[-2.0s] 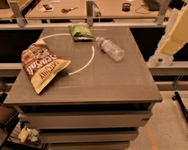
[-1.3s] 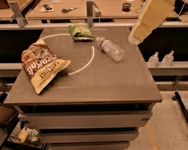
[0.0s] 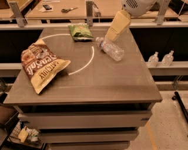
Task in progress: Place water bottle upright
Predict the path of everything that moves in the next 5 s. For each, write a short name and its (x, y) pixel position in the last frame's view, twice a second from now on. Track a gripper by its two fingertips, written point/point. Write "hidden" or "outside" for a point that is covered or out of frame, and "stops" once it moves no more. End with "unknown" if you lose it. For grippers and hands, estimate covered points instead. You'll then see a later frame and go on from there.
robot gripper with yellow fingers: (108, 41)/(126, 28) (102, 41)/(123, 25) (96, 42)/(123, 23) (93, 43)/(123, 22) (92, 41)/(123, 21) (91, 39)/(122, 20) (90, 40)/(121, 23) (90, 42)/(120, 28) (89, 45)/(120, 33) (90, 47)/(119, 35) (90, 49)/(119, 38)

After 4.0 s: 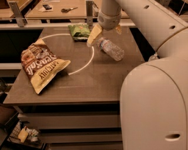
clear plastic water bottle: (110, 49) (110, 49) (110, 49) (110, 49) (108, 50) (107, 49) (106, 48) (108, 48) (114, 44) (119, 38) (123, 31)
robot gripper with yellow fingers: (89, 45)/(120, 33) (90, 47)/(119, 35) (90, 49)/(119, 38) (91, 51)/(117, 41) (97, 51)/(111, 43) (97, 51)/(109, 43) (97, 51)/(108, 43) (98, 49)/(110, 42) (104, 45)/(115, 38) (109, 39)/(121, 33) (113, 33)/(124, 27)

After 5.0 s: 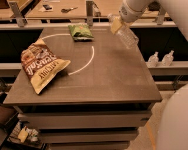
clear plastic water bottle: (123, 31) (125, 26) (124, 23) (122, 22) (122, 23) (123, 27) (126, 30) (129, 32) (130, 30) (130, 29) (127, 28)
robot gripper with yellow fingers: (113, 33)/(124, 27) (115, 27)/(125, 21) (114, 24)/(123, 19) (112, 24)/(121, 18) (113, 24)/(122, 18) (115, 28)/(124, 21) (119, 31)/(127, 25) (122, 33)/(130, 26) (123, 31)/(131, 24) (123, 30)/(131, 23) (120, 29)/(129, 22)

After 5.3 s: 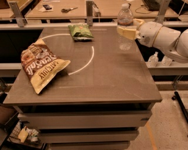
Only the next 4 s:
clear plastic water bottle: (125, 28) (124, 30) (123, 32) (122, 34) (121, 35) (120, 36) stops
robot gripper with yellow fingers: (118, 29)/(127, 23) (117, 31)/(125, 25) (116, 33)/(125, 27) (115, 34)/(123, 28) (114, 36)/(122, 30) (113, 37)/(122, 30) (113, 37)/(121, 30) (111, 40)/(121, 29) (109, 44)/(121, 27)

